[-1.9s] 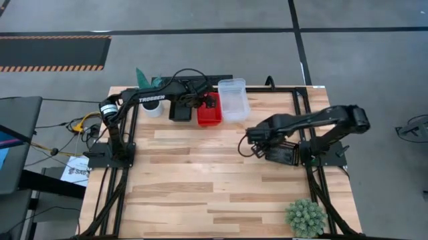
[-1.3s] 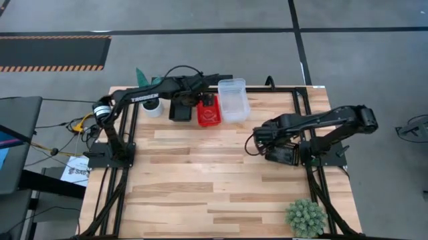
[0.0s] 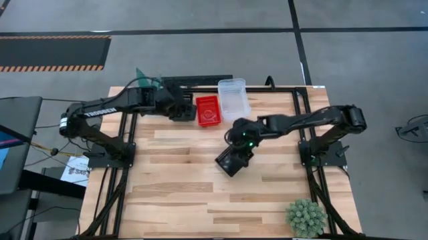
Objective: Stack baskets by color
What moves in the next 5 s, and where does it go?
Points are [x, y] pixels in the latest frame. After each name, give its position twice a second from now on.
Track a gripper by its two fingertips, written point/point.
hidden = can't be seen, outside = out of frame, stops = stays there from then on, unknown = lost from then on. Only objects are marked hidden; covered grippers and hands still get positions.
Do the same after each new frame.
black slotted basket: [233, 159] [234, 157] [234, 157] [227, 149] [208, 126] [190, 104] [185, 98] [183, 100] [182, 103] stops
robot's left gripper: [185, 107]/[196, 110] [211, 135]/[220, 140] [220, 147]/[228, 152] [224, 156]/[225, 157] [210, 143]/[210, 143] [177, 107]/[177, 107] [171, 99]/[171, 99] [173, 103]/[173, 103] [172, 107]/[172, 107] [172, 108]/[175, 108] [179, 102]/[187, 102]
robot's right gripper: [228, 162]/[229, 156] [254, 143]/[256, 138] [260, 140]/[262, 135] [262, 146]/[264, 141] [264, 146]/[265, 140] [262, 141]/[264, 135] [262, 141]/[263, 135] [262, 141]/[263, 135] [262, 141]/[263, 135] [262, 141]/[263, 135] [263, 133]/[264, 128]

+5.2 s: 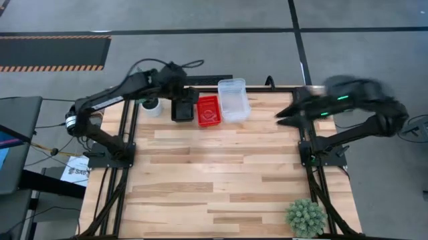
robot's left gripper: [189, 94]/[196, 96] [189, 87]/[192, 96] [164, 115]/[163, 125] [143, 128]/[137, 137] [160, 142]/[156, 150] [166, 140]/[164, 148] stops
robot's right gripper: [275, 124]/[274, 118] [327, 99]/[325, 92] [329, 112]/[325, 106] [299, 124]/[296, 118] [274, 143]/[271, 137] [270, 145]/[268, 138] stops

